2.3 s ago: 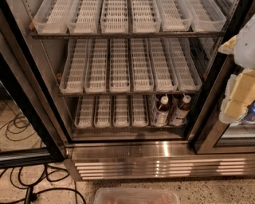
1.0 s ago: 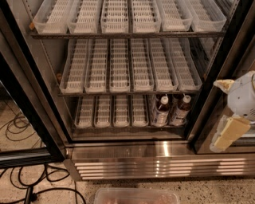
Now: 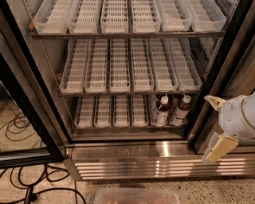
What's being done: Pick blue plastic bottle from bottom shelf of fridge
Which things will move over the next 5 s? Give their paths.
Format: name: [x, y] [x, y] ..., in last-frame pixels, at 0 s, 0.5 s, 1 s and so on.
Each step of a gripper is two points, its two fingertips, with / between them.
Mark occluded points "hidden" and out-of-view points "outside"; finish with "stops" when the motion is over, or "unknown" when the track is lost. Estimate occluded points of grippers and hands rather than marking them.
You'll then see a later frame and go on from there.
robot gripper: [204, 98]/[204, 161] [203, 104]/[195, 164] [198, 108]/[184, 163] [194, 107]/[176, 156] [193, 109]/[173, 157] [188, 113]/[159, 152] [186, 116]/[149, 145] [184, 117]/[144, 142] [182, 117]/[141, 140] [178, 115]/[143, 134] [173, 114]/[144, 128]

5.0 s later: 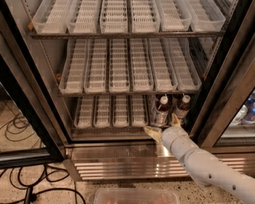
robot gripper: [173, 114]/[144, 128] [175, 115]/[143, 129] [177, 116]/[142, 129] [178, 116]/[142, 129] [175, 115]/[144, 126] [173, 113]/[145, 123] [172, 112]/[145, 121] [171, 111]/[146, 119] [172, 108]/[147, 116] [173, 106]/[148, 113] [173, 105]/[149, 112]

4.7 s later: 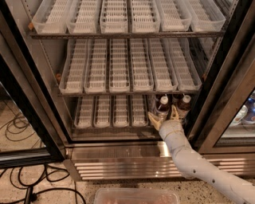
robot gripper: [173, 105]/[149, 112] [172, 105]/[148, 112] [172, 106]/[148, 113] [170, 108]/[151, 113] [169, 108]/[151, 113] [169, 109]/[151, 113] [169, 110]/[151, 114] [169, 109]/[151, 114] stops

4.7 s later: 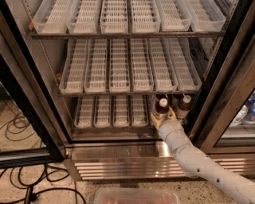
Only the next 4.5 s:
blue-labelled plastic bottle: [161, 112] [161, 113] [165, 114] [171, 117] [177, 120] [176, 123] [181, 138] [187, 155] [184, 167] [172, 178]
robot gripper: [169, 107]/[151, 112] [170, 107]/[151, 113] [174, 109]/[155, 116] [181, 112]/[161, 119] [188, 115]/[166, 123] [186, 118]/[165, 127] [192, 132]/[170, 144] [197, 147]/[176, 163] [195, 157]/[175, 177] [181, 165]/[164, 189]

